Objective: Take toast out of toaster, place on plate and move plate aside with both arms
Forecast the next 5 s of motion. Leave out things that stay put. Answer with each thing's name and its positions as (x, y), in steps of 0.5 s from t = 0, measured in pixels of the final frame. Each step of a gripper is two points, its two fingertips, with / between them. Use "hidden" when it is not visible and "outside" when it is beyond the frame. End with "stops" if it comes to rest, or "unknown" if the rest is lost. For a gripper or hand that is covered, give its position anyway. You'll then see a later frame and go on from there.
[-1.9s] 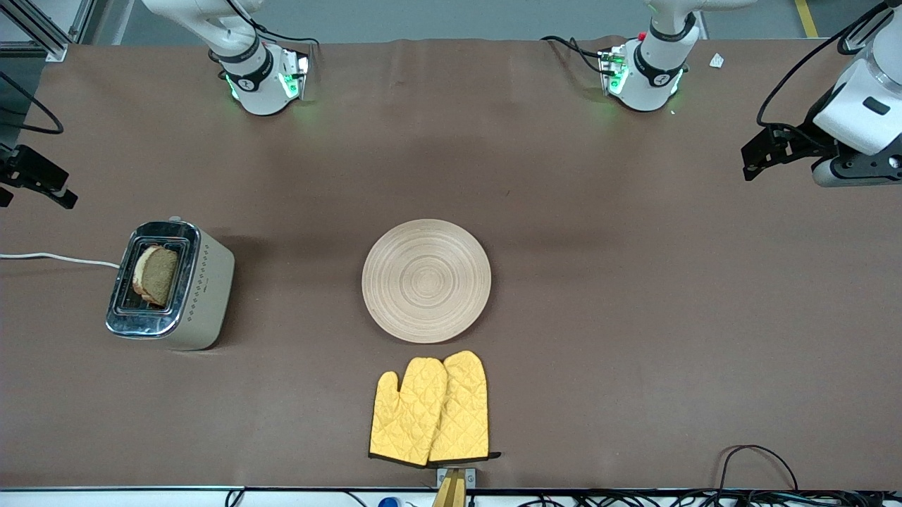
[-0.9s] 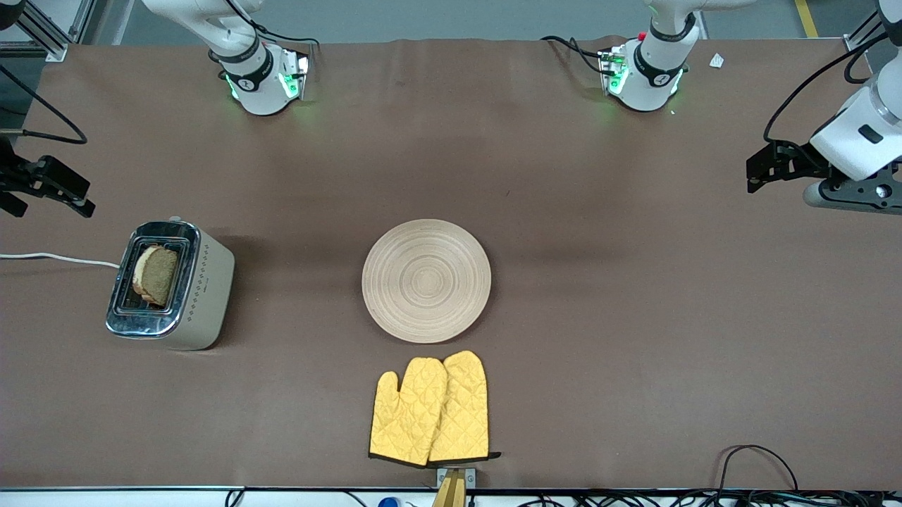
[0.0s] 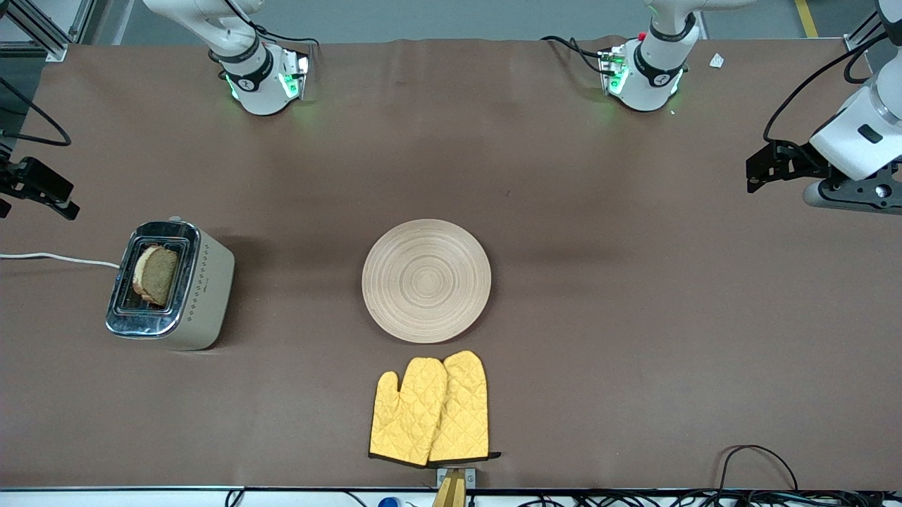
slice of toast: (155, 275) (155, 275) (155, 275) (155, 275) (155, 275) (157, 272) (174, 254) (306, 268) (393, 283) stops
robot's left gripper: (751, 188)/(813, 195) (746, 192)/(806, 199) (738, 198)/(798, 205) (734, 204)/(792, 212) (734, 204)/(793, 212) (736, 204)/(795, 212) (736, 204)/(795, 212) (734, 205)/(793, 213) (718, 222)/(774, 231) (661, 250)/(702, 264) (592, 280)/(612, 293)
robot's right gripper: (8, 212)/(73, 214) (13, 213)/(77, 215) (67, 255)/(119, 259) (110, 278)/(153, 282) (135, 279)/(150, 281) (136, 280)/(139, 280) (137, 247)/(141, 247) (287, 258)/(291, 258) (387, 267)/(390, 268) (380, 271)/(412, 275) (339, 288)/(382, 295)

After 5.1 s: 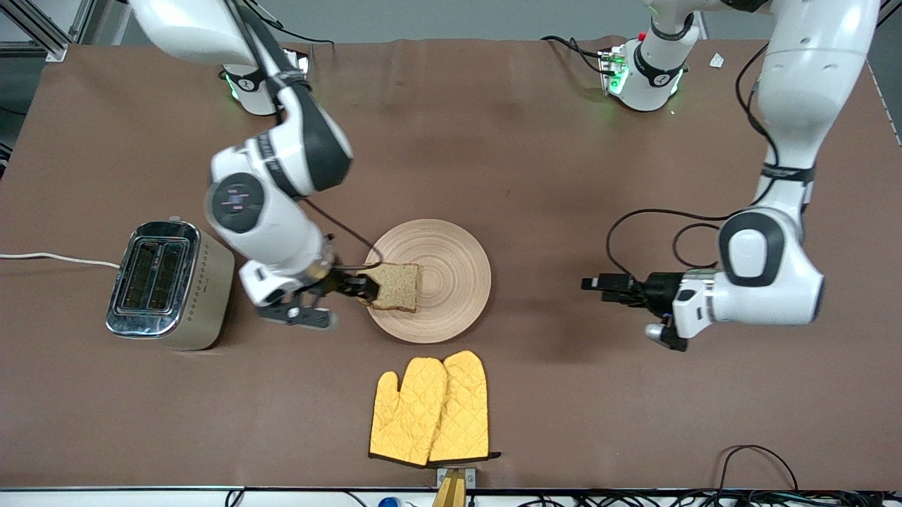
slice of toast: (388, 286) (388, 286) (388, 286) (388, 286) (391, 302) (416, 322) (528, 327) (611, 327) (644, 319) (651, 315) (654, 314)
round wooden plate: (427, 280) (427, 280) (427, 280) (427, 280) (428, 288) (457, 304) (568, 308) (646, 306) (676, 299) (683, 296) (685, 296)
robot's left gripper: (580, 285)/(598, 296) (521, 283)/(535, 292) (484, 283)/(493, 289) (482, 285)/(487, 288) (484, 289)/(485, 289) (517, 305)/(519, 306) (644, 306)/(644, 307) (716, 297)/(716, 297) (739, 288)/(739, 289) (744, 287)/(744, 287) (753, 291)/(755, 297)
robot's right gripper: (321, 294)/(364, 300) (175, 292)/(221, 300) (69, 243)/(119, 253) (20, 209)/(81, 211) (24, 199)/(87, 200) (27, 197)/(89, 197) (17, 195)/(81, 194) stops

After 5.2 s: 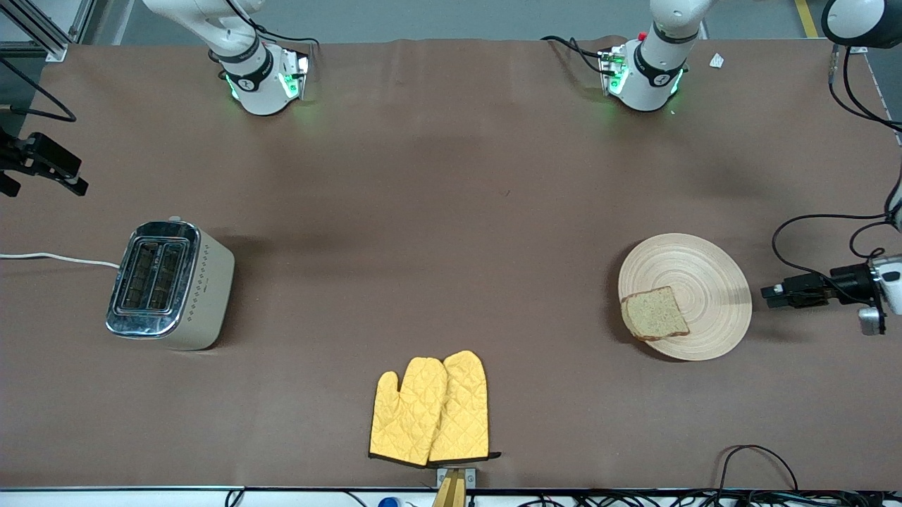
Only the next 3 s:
robot's left gripper: (764, 295)/(769, 304) (797, 293)/(818, 307) (760, 254)/(805, 262) (721, 218)/(777, 222) (733, 207)/(796, 209) (734, 166)/(797, 166) unknown

